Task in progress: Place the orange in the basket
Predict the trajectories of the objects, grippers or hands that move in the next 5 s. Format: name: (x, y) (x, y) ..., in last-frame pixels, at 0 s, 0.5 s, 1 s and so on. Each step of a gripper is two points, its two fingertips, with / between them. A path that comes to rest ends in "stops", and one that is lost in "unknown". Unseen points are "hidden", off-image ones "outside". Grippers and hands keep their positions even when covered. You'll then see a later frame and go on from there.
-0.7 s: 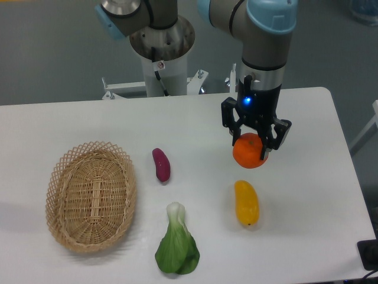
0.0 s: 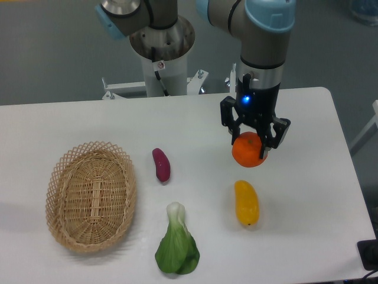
orange fruit: (249, 150) (221, 160) (192, 171) (135, 184) (114, 202) (99, 204) (87, 201) stops
gripper: (258, 155)/(237, 145) (253, 155)/(232, 145) (211, 171)/(189, 164) (147, 187)/(126, 181) (121, 205)/(104, 197) (104, 215)/(88, 207) (91, 204)/(77, 195) (93, 203)/(78, 193) (96, 204)/(71, 188) (98, 204)/(72, 189) (102, 202)/(76, 187)

